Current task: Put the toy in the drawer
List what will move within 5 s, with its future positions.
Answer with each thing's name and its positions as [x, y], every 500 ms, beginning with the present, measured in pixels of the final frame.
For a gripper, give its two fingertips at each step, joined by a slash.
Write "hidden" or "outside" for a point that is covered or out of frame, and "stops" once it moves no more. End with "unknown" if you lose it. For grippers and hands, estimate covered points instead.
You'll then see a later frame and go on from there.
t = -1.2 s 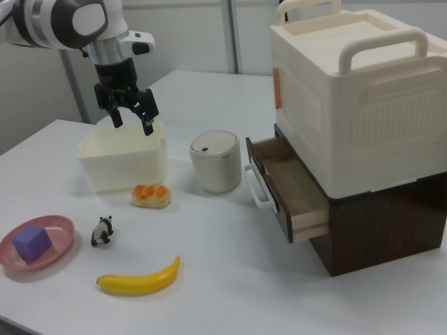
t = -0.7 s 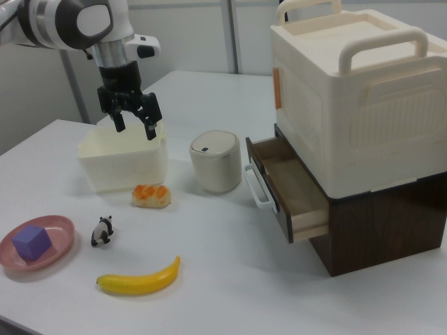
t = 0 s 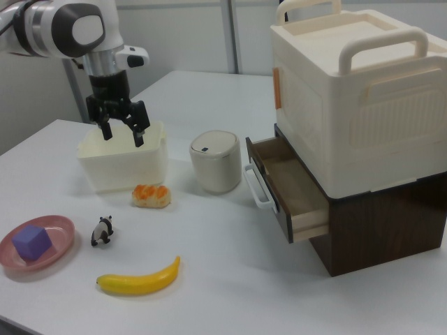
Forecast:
black and white panda toy: [102, 231] [102, 231] [102, 231] [102, 231] [110, 222] [142, 189] [199, 162] [255, 137] [265, 148] [276, 158] [280, 162]
gripper: [140, 146]/[111, 140] [121, 168]/[91, 163] [116, 197]/[88, 193] [116, 226]/[94, 225] [114, 228]/[101, 228] [149, 191]/[136, 192] [206, 157]/[193, 162] [264, 131]/[251, 140] [277, 132]/[258, 145] [265, 128]/[244, 140] [205, 132]/[181, 133]

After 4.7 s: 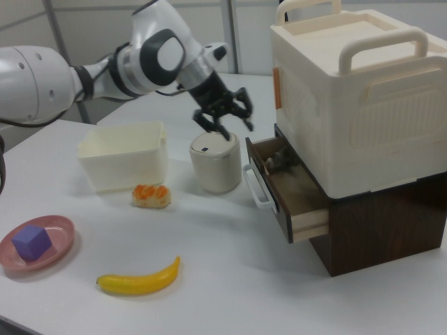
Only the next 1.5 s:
gripper: [251, 129]/[230, 139] [188, 130]/[161, 130] [158, 127]/[130, 124] [145, 130]/[117, 125]

